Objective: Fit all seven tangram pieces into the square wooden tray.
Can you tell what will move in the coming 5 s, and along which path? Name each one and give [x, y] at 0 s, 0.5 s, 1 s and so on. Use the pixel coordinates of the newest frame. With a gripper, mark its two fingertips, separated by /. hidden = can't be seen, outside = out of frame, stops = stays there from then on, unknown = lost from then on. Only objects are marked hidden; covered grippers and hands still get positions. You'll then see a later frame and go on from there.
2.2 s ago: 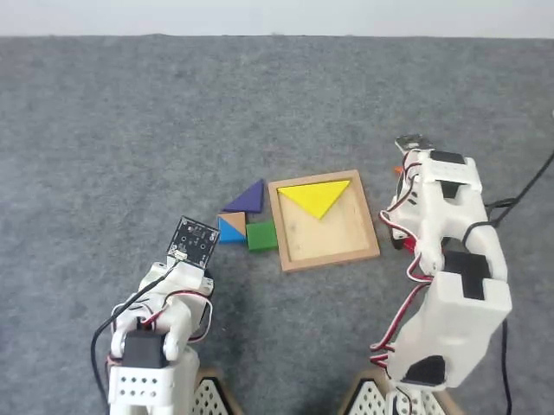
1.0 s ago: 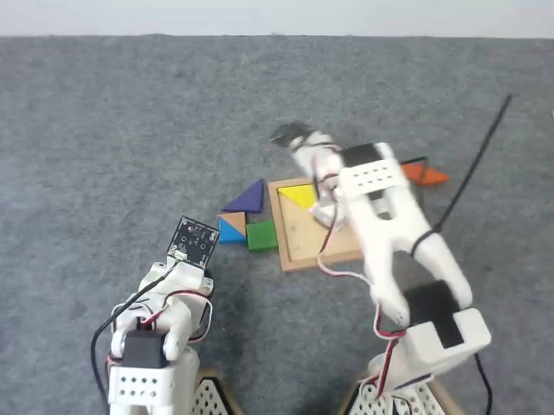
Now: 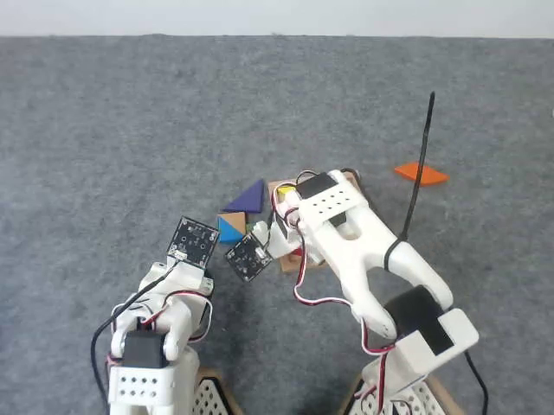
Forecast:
red large triangle: [308, 237] [307, 235] [307, 236] [307, 237] [306, 237] [302, 234] [293, 229] [288, 227] [288, 227] [288, 226] [286, 220]
square wooden tray: [323, 220] [323, 220] [323, 220] [323, 220] [323, 220] [322, 219] [314, 213] [310, 209] stops
yellow large triangle: [316, 196] [316, 196] [316, 196] [316, 196] [316, 196] [314, 195] [304, 188] [298, 185] stops
right gripper: [324, 245]/[306, 220] [327, 243]/[309, 217] [332, 242]/[325, 220] [337, 243]/[344, 225] [334, 241]/[344, 227] [325, 227]/[334, 216] [311, 211]/[319, 202] [306, 224]/[315, 216] [304, 240]/[313, 232] [301, 241]/[310, 232] [305, 224]/[314, 217]

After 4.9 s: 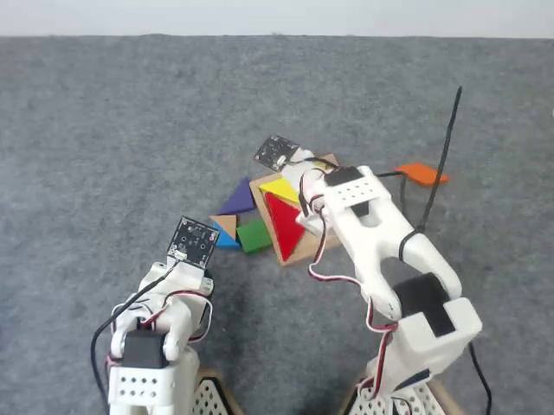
red large triangle: [287, 220] [286, 220] [285, 218] [290, 230] [296, 243] [299, 251] stops
square wooden tray: [310, 209] [310, 209] [310, 209] [315, 223] [319, 236] [325, 243] stops
yellow large triangle: [298, 185] [298, 185] [298, 185] [303, 198] [307, 211] [313, 218] stops
orange parallelogram: [421, 174] [421, 174] [421, 174] [421, 174] [421, 174] [421, 174] hidden hidden hidden hidden [451, 242]
right gripper: [306, 224]/[315, 216] [301, 227]/[310, 219] [293, 216]/[301, 209] [315, 235]/[324, 229] [338, 254]/[347, 248] [364, 258]/[374, 252] [393, 205]/[403, 199] [414, 174]/[425, 168] [434, 191]/[445, 186] [450, 217]/[465, 216] [445, 228]/[460, 229]

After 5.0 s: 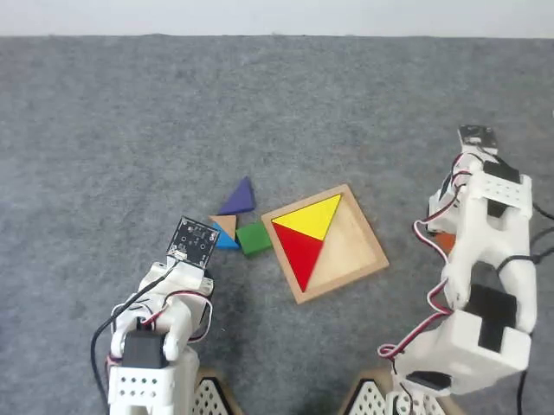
orange parallelogram: [451, 242] [449, 246] [442, 248] [433, 246] [435, 246] [439, 245] [458, 244] [456, 240] stops
right gripper: [445, 228]/[460, 229] [441, 233]/[456, 234] [430, 236]/[445, 237] [415, 234]/[428, 235] [414, 233]/[428, 233] [421, 233]/[435, 233] [455, 235]/[469, 238] [441, 231]/[456, 233] [434, 233]/[455, 234] [442, 238]/[470, 242] [446, 238]/[471, 242]

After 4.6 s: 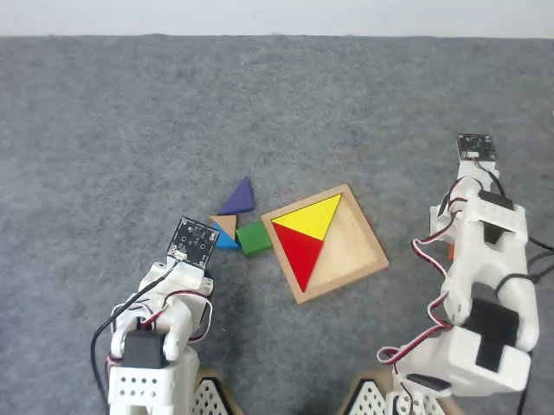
orange parallelogram: [457, 239] [458, 239] hidden hidden hidden [340, 227] stops
right gripper: [444, 239]/[473, 243] [446, 238]/[471, 242] [414, 234]/[438, 235] [374, 230]/[397, 227] [345, 227]/[367, 222] [332, 227]/[354, 221] [330, 222]/[353, 216] [334, 224]/[357, 218] [343, 213]/[367, 208] [362, 210]/[386, 205] [396, 271]/[421, 269]

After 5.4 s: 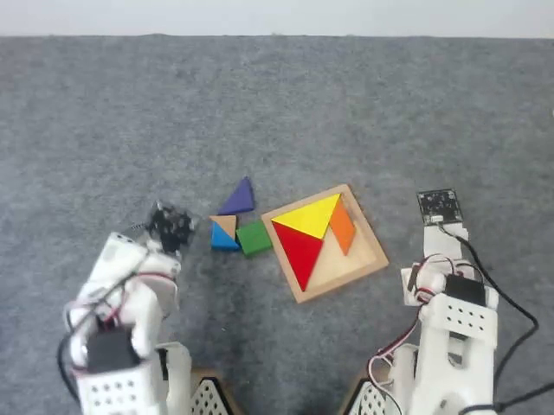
green square: [255, 238] [255, 238] [259, 234] [267, 242] stops
blue small triangle: [222, 239] [222, 239] [222, 240] [207, 245] [202, 248] stops
tan small triangle: [227, 224] [227, 224] [225, 225] [209, 229] [200, 229] [198, 228] [199, 220] [200, 211] [202, 201] hidden hidden
left gripper: [158, 291]/[170, 292] [206, 229]/[218, 233] [220, 224]/[243, 234] [198, 225]/[222, 236] [182, 223]/[203, 233] [183, 224]/[204, 236] [185, 215]/[209, 226] [187, 204]/[213, 213] [189, 192]/[217, 200] [183, 193]/[210, 201] [177, 194]/[202, 202]

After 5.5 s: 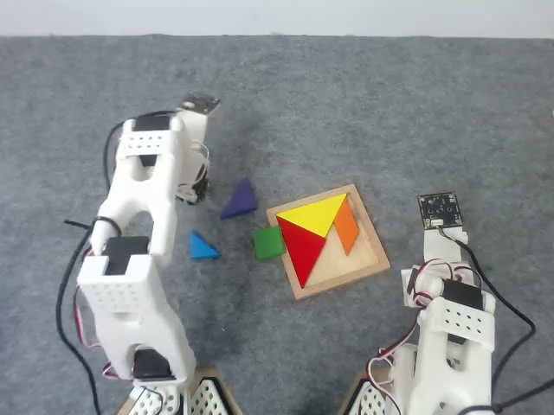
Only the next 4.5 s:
tan small triangle: hidden hidden hidden [181, 208] [178, 210] hidden [169, 214] hidden hidden hidden
left gripper: [171, 195]/[195, 203] [171, 196]/[195, 203] [171, 196]/[195, 203] [166, 194]/[191, 200] [156, 199]/[180, 208] [168, 208]/[193, 218] [162, 208]/[183, 218] [214, 216]/[233, 227] [282, 226]/[299, 239] [318, 233]/[335, 247]
right gripper: [421, 297]/[444, 299] [421, 297]/[444, 299] [421, 297]/[444, 299] [421, 297]/[444, 299] [422, 296]/[445, 298] [422, 296]/[445, 297] [422, 296]/[445, 297] [427, 297]/[451, 299] [434, 298]/[458, 302] [438, 299]/[461, 303]

